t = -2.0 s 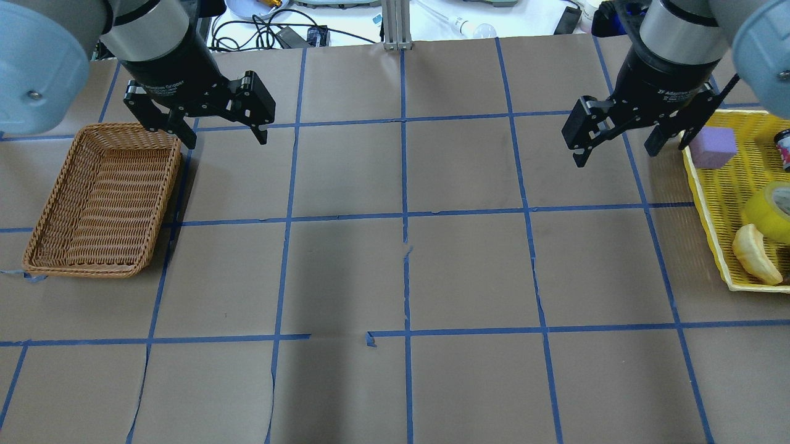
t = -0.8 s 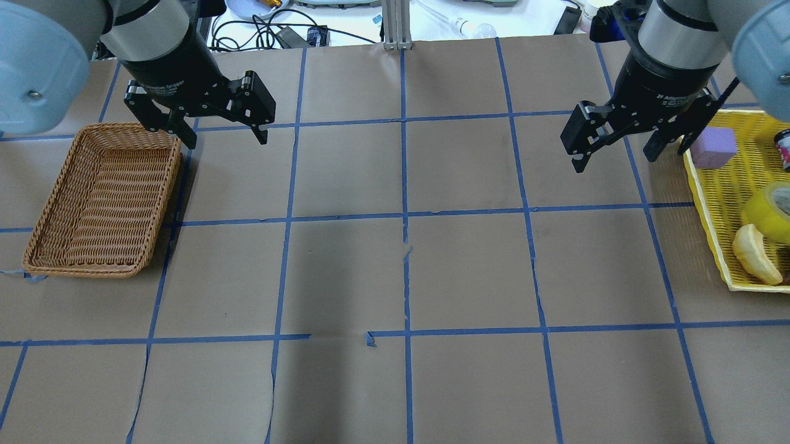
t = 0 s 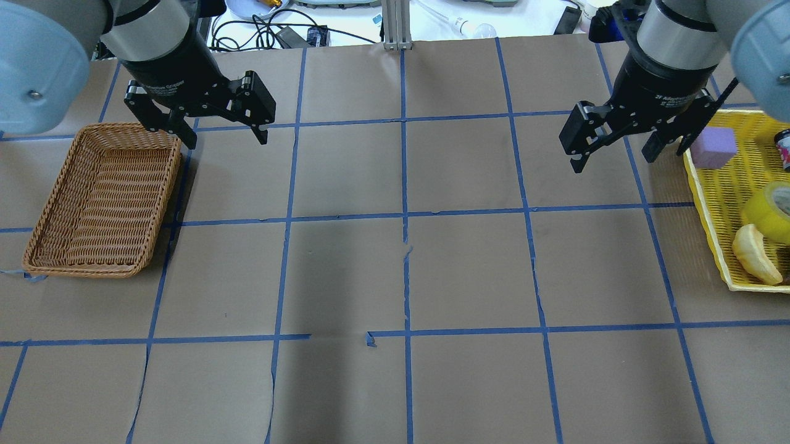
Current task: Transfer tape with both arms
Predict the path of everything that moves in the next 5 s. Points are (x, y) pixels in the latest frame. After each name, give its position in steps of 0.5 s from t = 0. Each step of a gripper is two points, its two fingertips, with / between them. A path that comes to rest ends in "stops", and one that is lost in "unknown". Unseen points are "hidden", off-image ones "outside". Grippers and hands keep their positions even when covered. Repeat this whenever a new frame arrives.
yellow tape roll: (775, 212) (775, 212) (775, 212) (775, 212) (775, 212) (777, 213) (784, 215) hidden hidden (548, 175) (454, 196)
robot's right gripper: (577, 167)/(644, 158) (576, 165)/(642, 156) (633, 157)/(693, 144) (754, 173)/outside (773, 195)/outside (759, 214)/outside (771, 226)/(785, 224) outside (691, 174)/(704, 173) (517, 173)/(529, 173) (424, 191)/(435, 192)

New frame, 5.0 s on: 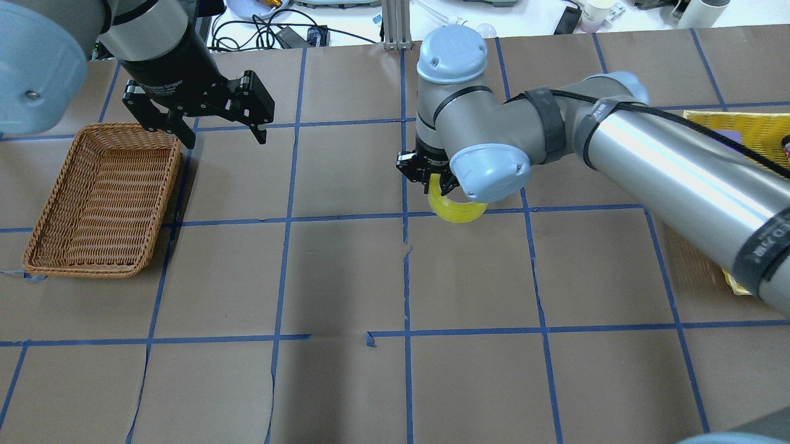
yellow tape roll: (458, 195) (413, 205) (404, 210) (404, 211) (404, 211) (403, 210) (402, 204) (400, 199) (317, 173) (181, 170) (106, 182)
robot's left gripper: (196, 144)/(261, 138) (196, 144)/(261, 138) (196, 144)/(261, 138) (216, 150)/(277, 143) (295, 193)/(342, 177) (353, 217)/(393, 198) (372, 227)/(400, 213) (376, 212)/(386, 208) (294, 177)/(305, 175) (157, 163)/(167, 166) (83, 172)/(91, 175)
robot's right gripper: (429, 189)/(441, 190) (385, 201)/(395, 202) (376, 204)/(393, 206) (395, 168)/(442, 172) (507, 143)/(562, 142) (560, 140)/(621, 136) (560, 147)/(623, 143) (554, 153)/(616, 150) stops

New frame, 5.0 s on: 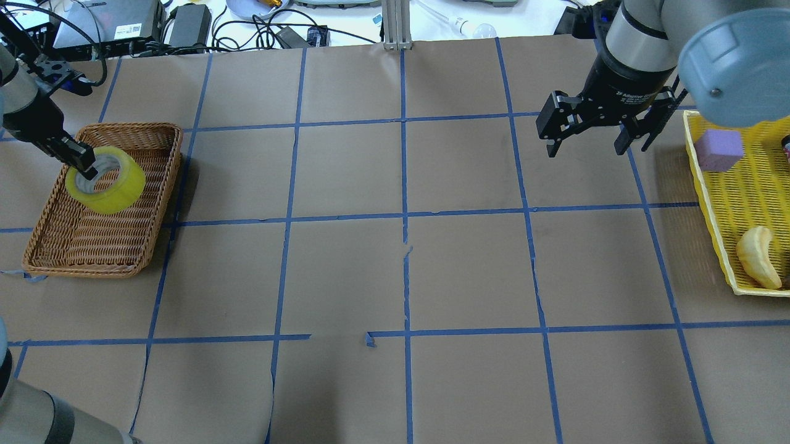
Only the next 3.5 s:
yellow tape roll: (106, 180) (105, 201) (106, 207) stops
robot's left gripper: (82, 170)/(91, 174) (84, 195)/(92, 197) (73, 201)/(89, 204) (57, 173)/(98, 182) (111, 144)/(170, 147) (198, 160)/(266, 155) (206, 155)/(273, 153) (204, 150)/(270, 148)

